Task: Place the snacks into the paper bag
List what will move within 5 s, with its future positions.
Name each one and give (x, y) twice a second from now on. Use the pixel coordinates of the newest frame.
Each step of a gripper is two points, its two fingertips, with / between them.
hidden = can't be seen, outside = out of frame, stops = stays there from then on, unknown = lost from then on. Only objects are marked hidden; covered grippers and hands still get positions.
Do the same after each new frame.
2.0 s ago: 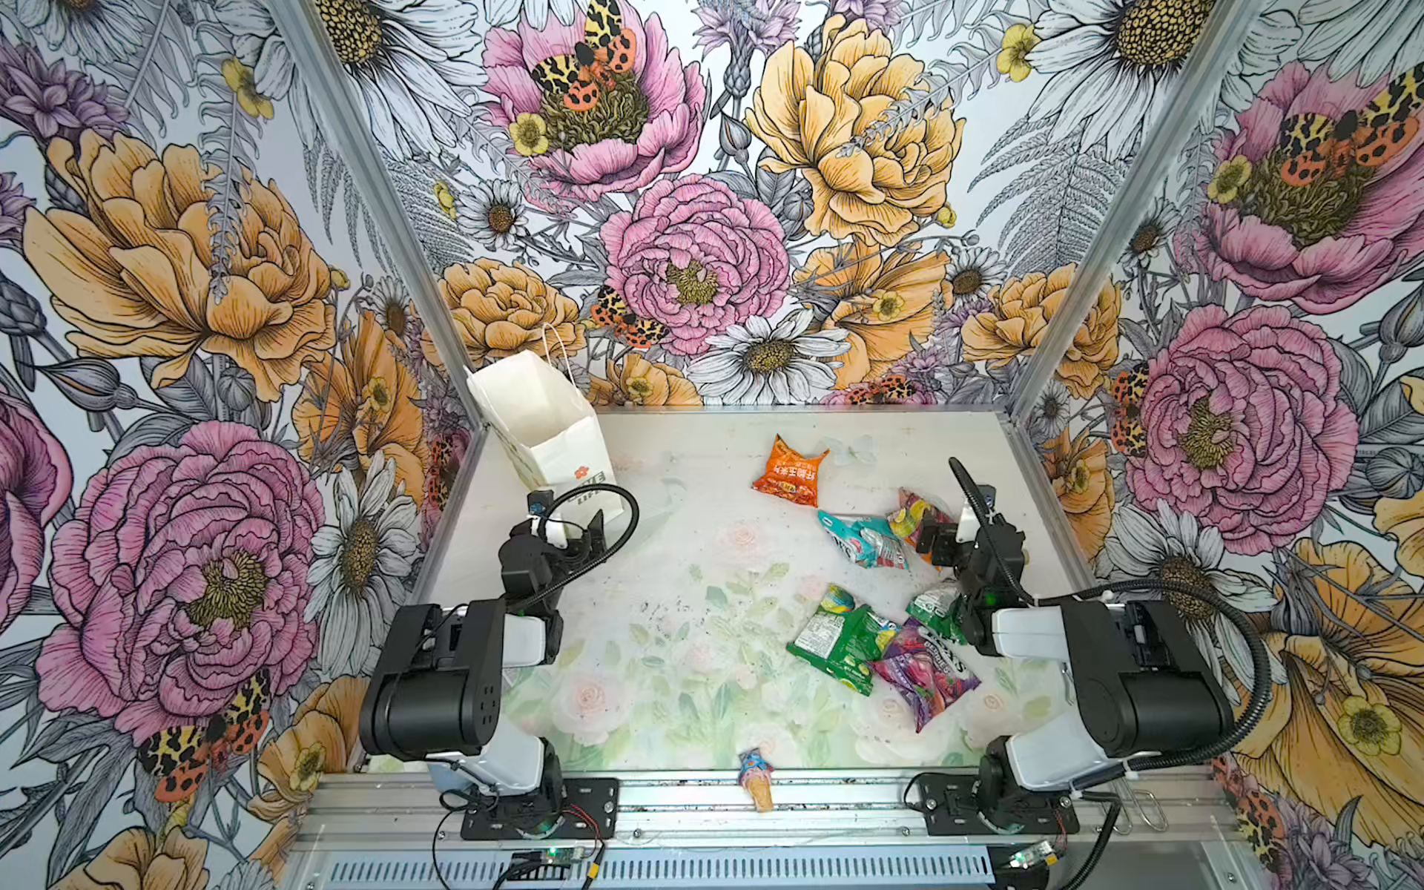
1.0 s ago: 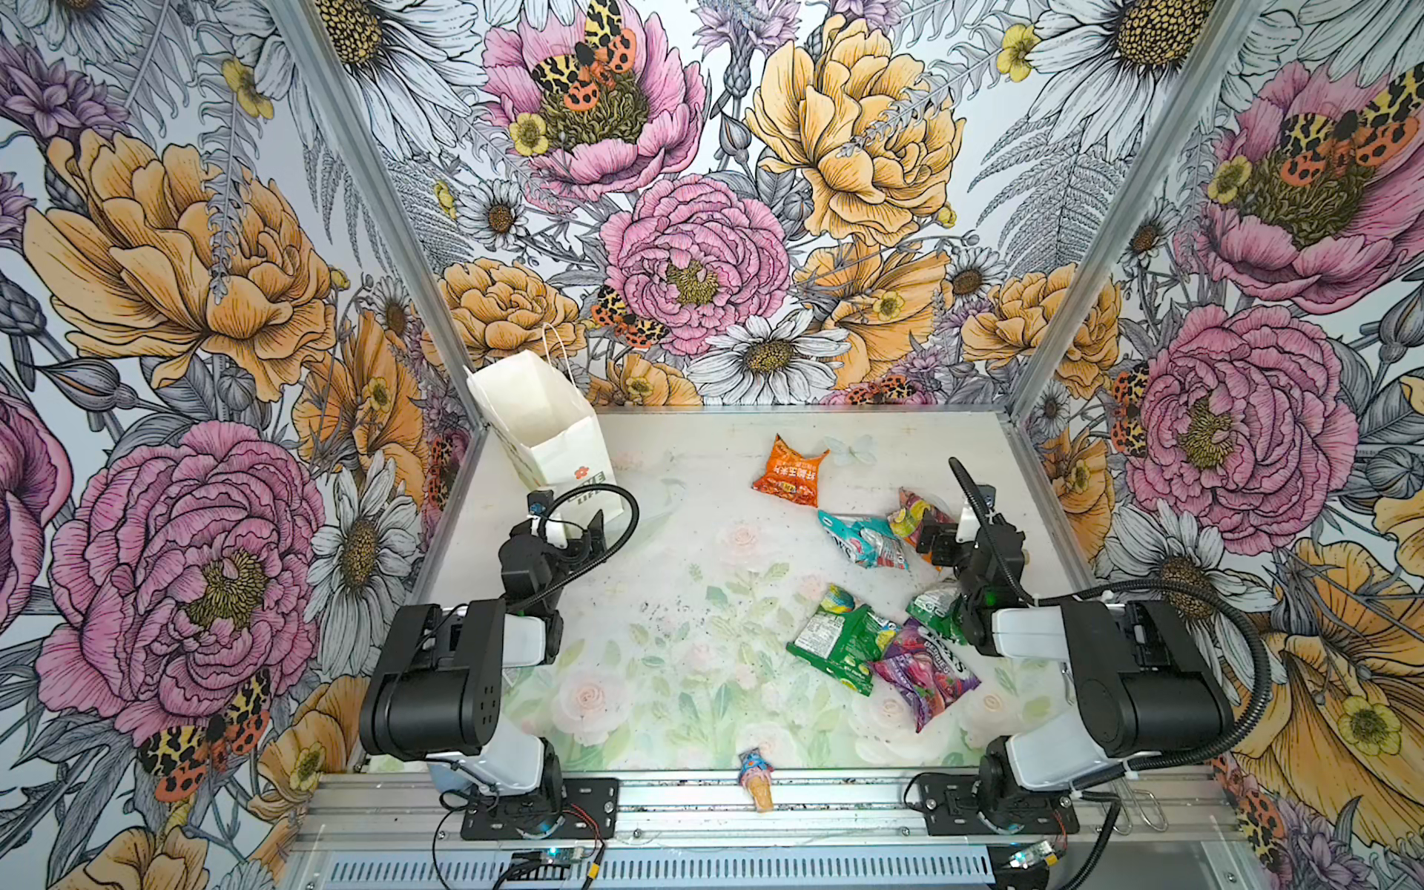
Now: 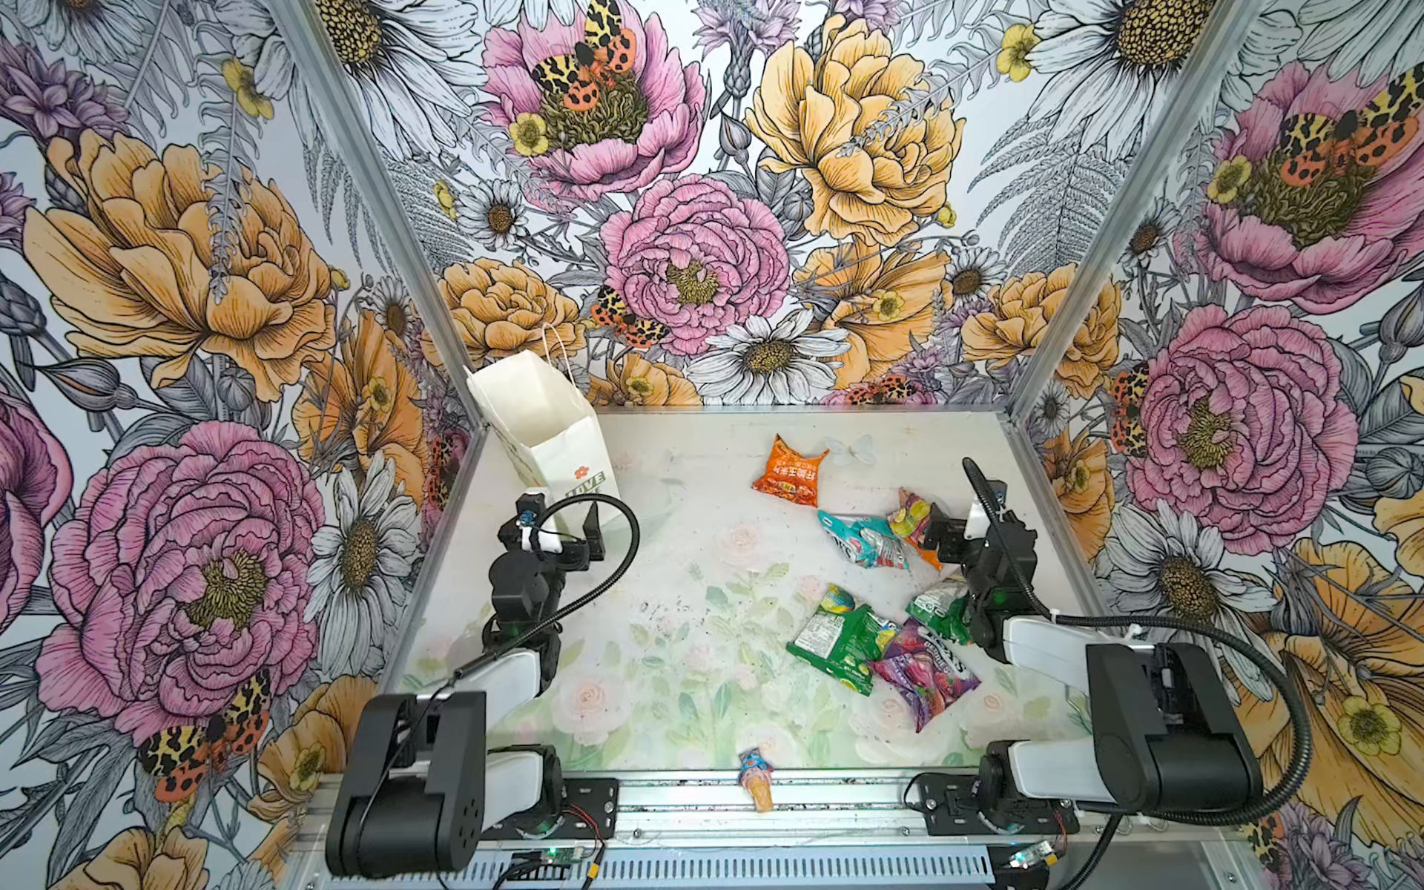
robot's left gripper: (538, 506)/(596, 506) (499, 501)/(561, 482) (447, 452)/(506, 404) (445, 467)/(500, 420) (465, 457)/(514, 409) (484, 437)/(532, 392) (469, 447)/(515, 403) (482, 445)/(527, 405) (491, 443)/(530, 409) (495, 439)/(523, 415) (499, 440)/(517, 424)
robot's right gripper: (934, 507)/(991, 512) (930, 474)/(985, 480) (886, 442)/(937, 442) (876, 455)/(926, 460) (874, 467)/(923, 471) (868, 478)/(917, 480) (865, 479)/(914, 482) stops

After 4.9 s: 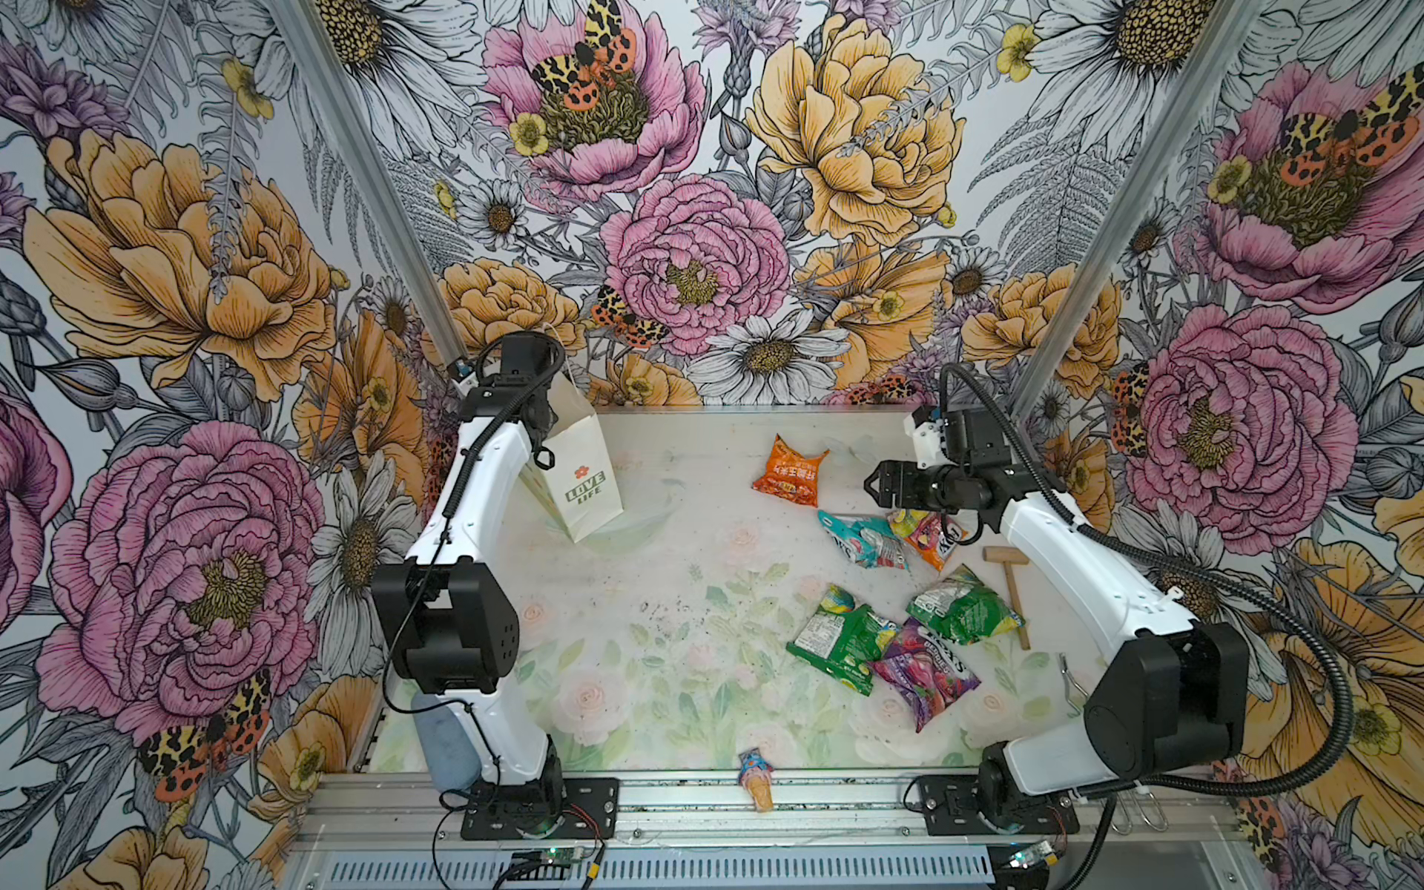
white paper bag: (550, 443) (554, 443) (569, 444) (616, 438) (685, 432) (692, 445) (712, 464) (716, 474) (718, 481) (719, 489) (723, 498)
robot's left gripper: (498, 440)/(518, 424) (510, 432)/(511, 431) (515, 431)/(515, 431) (568, 422)/(568, 422) (636, 420)/(636, 420) (651, 437)/(651, 437) (669, 454)/(670, 454) (674, 462)/(675, 462) (676, 467)/(677, 467) (678, 474)/(678, 474) (680, 480)/(688, 478)
robot's right gripper: (867, 485)/(909, 488) (867, 485)/(909, 488) (866, 487)/(908, 491) (866, 489)/(906, 495) (871, 490)/(911, 500) (851, 471)/(894, 489) (806, 448)/(849, 468) (798, 454)/(842, 473) (793, 462)/(836, 480) stops

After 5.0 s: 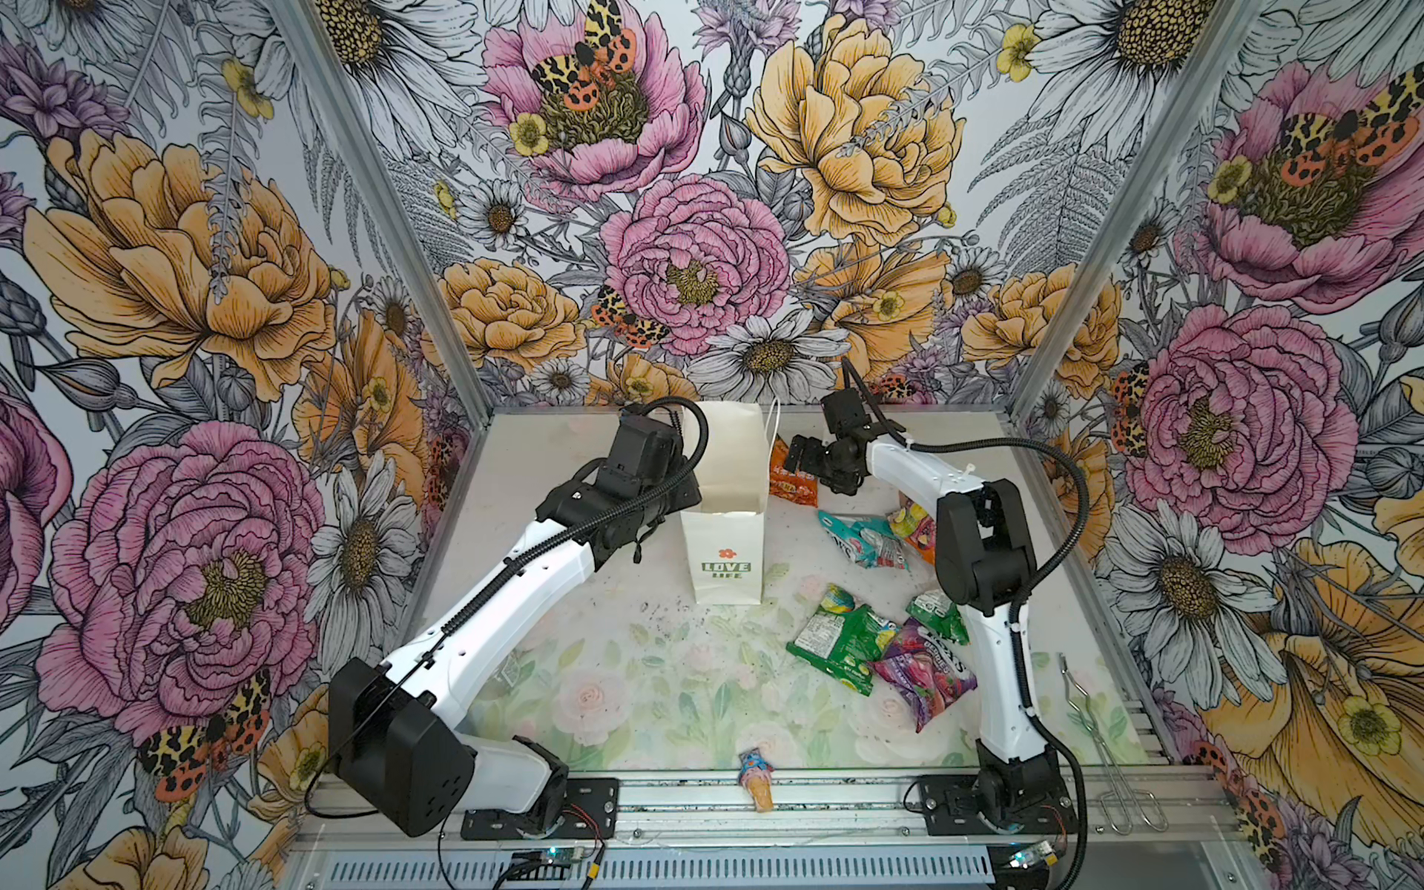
orange chip packet: (790, 472) (790, 472) (792, 472) (796, 471) (800, 470) (810, 453) (836, 376) (819, 338) (778, 364) (769, 393) (760, 423)
robot's right gripper: (785, 464)/(827, 481) (785, 465)/(825, 481) (786, 466)/(824, 481) (789, 470)/(820, 483) (797, 477)/(812, 481) (819, 463)/(821, 464) (852, 382)/(853, 383) (831, 350)/(832, 350) (777, 377)/(778, 377) (772, 399)/(773, 399) (766, 431)/(767, 431)

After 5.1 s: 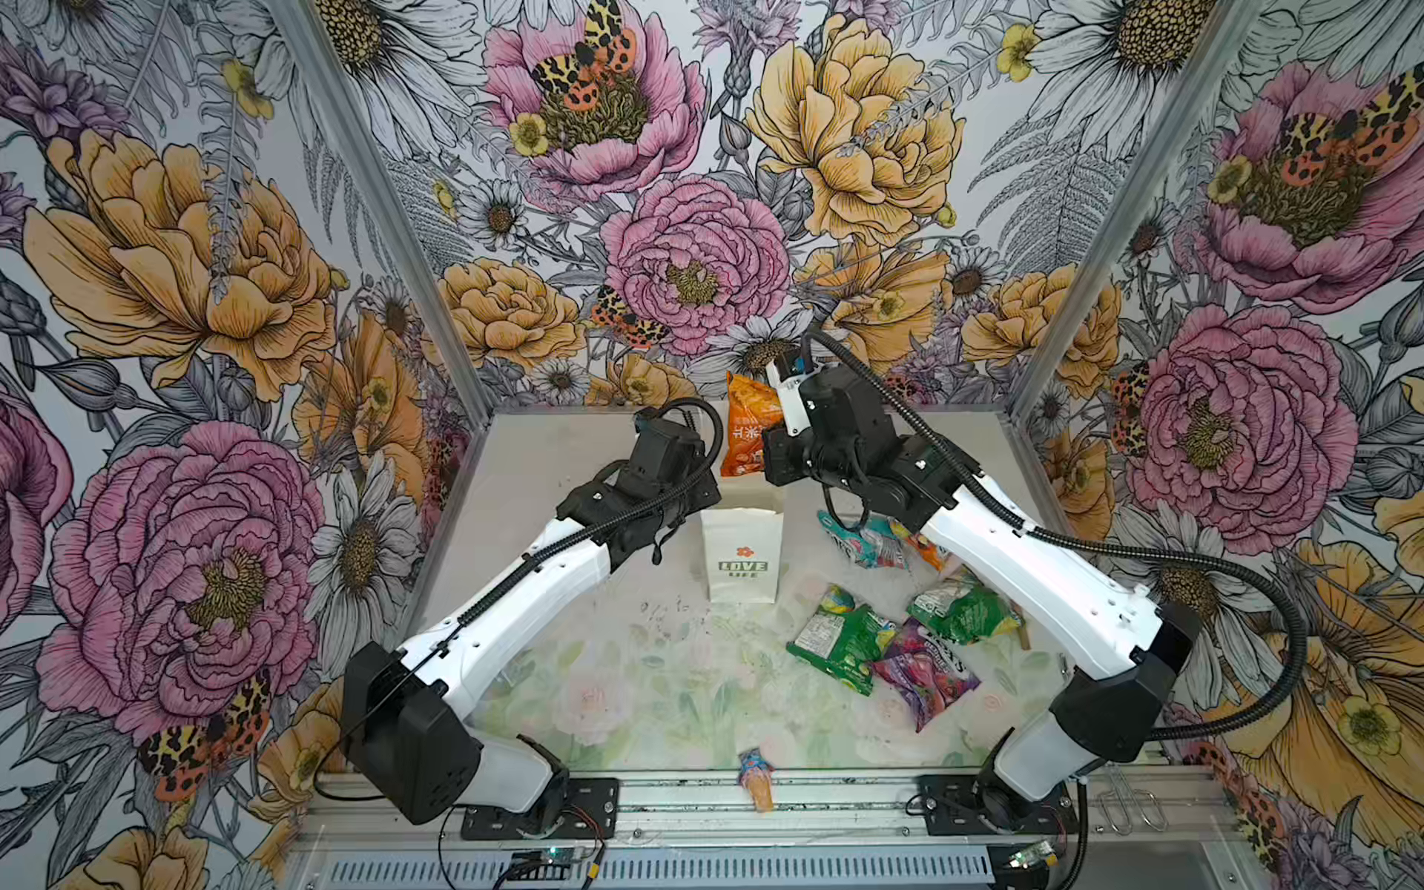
orange chip packet: (759, 429) (750, 454) (750, 463) hidden hidden hidden hidden hidden hidden hidden hidden
robot's right gripper: (764, 435)/(766, 435) (761, 457)/(762, 457) (760, 464)/(761, 464) (743, 470)/(771, 462) (772, 462)/(815, 448) (894, 494)/(955, 484) (877, 555)/(939, 547) (853, 556)/(911, 549) (842, 531)/(898, 524) (839, 544)/(892, 536) (840, 546)/(885, 539)

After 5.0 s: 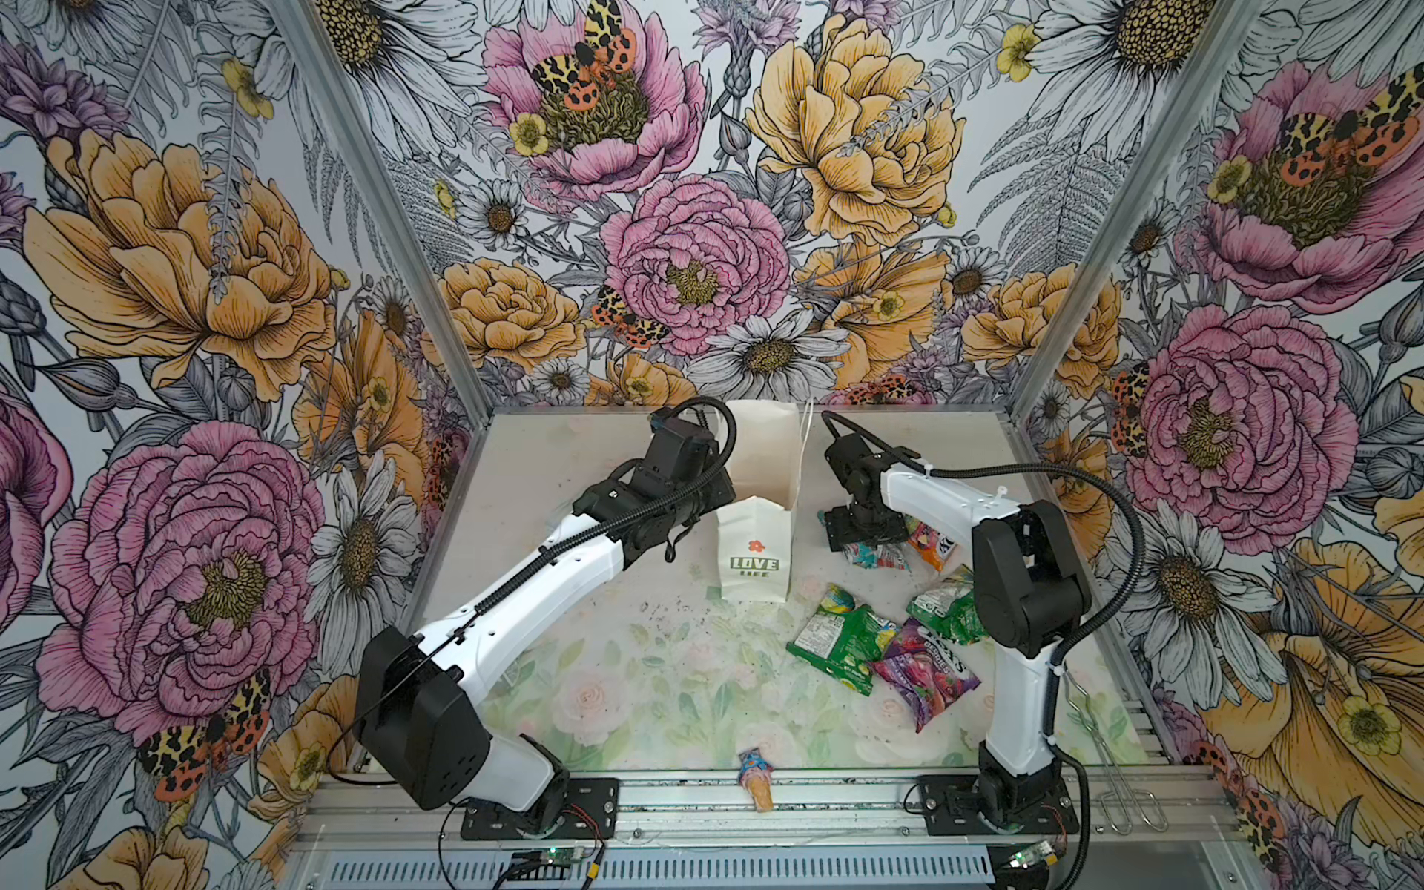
teal candy packet: (863, 538) (863, 536) (869, 492) (883, 367) (844, 372) (801, 384) (759, 396) (768, 421) (771, 424) (773, 431) (752, 487)
robot's right gripper: (840, 546)/(885, 539) (855, 538)/(869, 536) (864, 500)/(878, 500) (878, 371)/(892, 371) (774, 319)/(783, 317) (740, 365)/(750, 364) (751, 399)/(761, 399) (765, 423)/(777, 424) (769, 423)/(781, 424) (774, 429)/(787, 429) (768, 424)/(792, 426)

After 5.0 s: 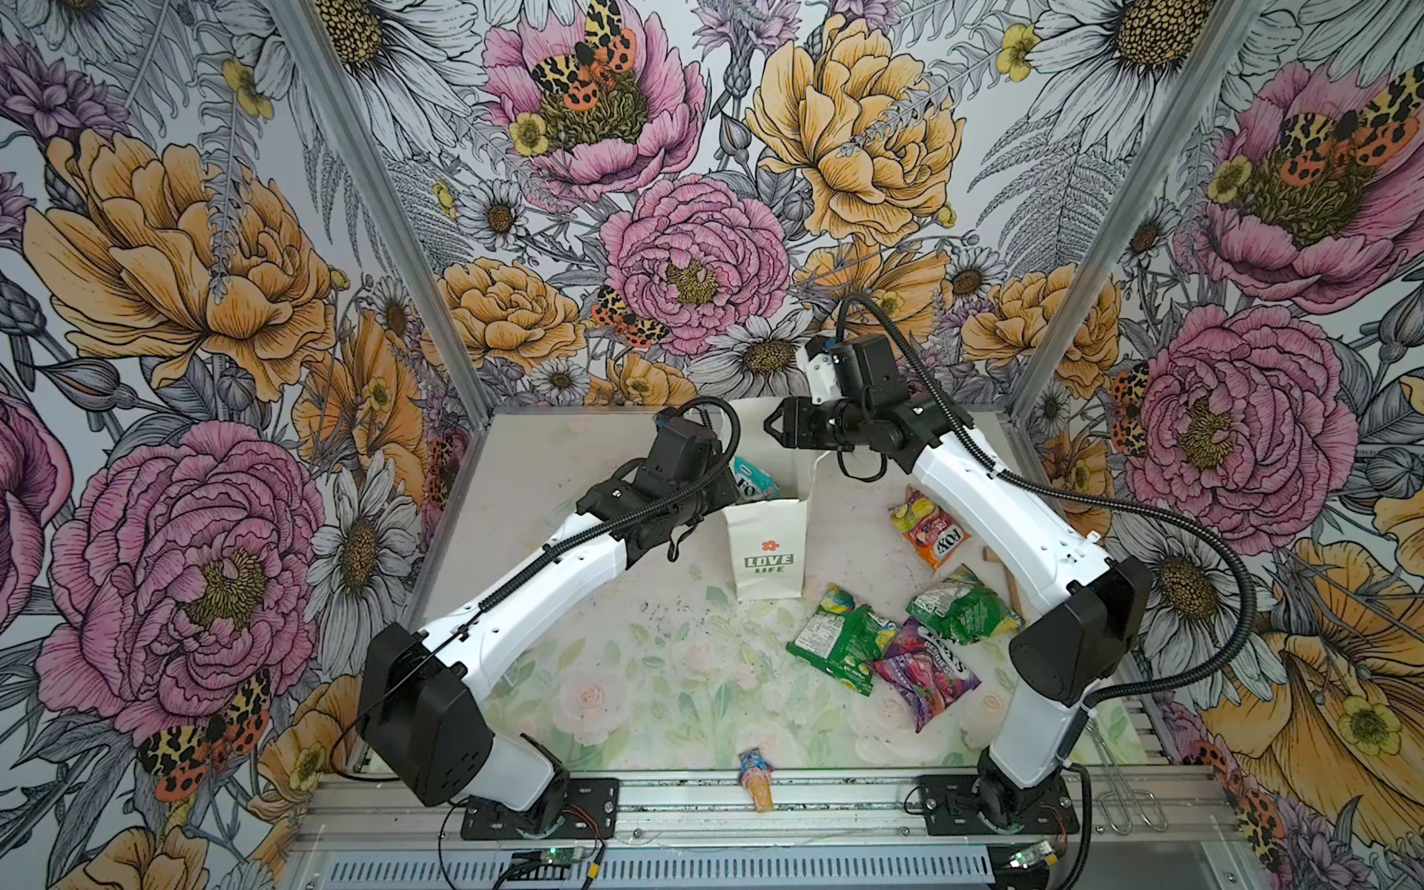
orange and pink candy packet: (928, 527) (928, 527) (928, 527) (928, 527) (928, 527) (928, 528) (930, 532) (931, 531) (924, 512) (918, 433) (910, 338)
robot's right gripper: (768, 424)/(792, 426) (778, 407)/(810, 408) (861, 481)/(912, 485) (906, 537)/(965, 556) (903, 510)/(961, 520) (891, 518)/(947, 528) (892, 532)/(943, 539) (909, 531)/(929, 534) (908, 517)/(919, 520) (913, 438)/(924, 442) (891, 341)/(897, 346)

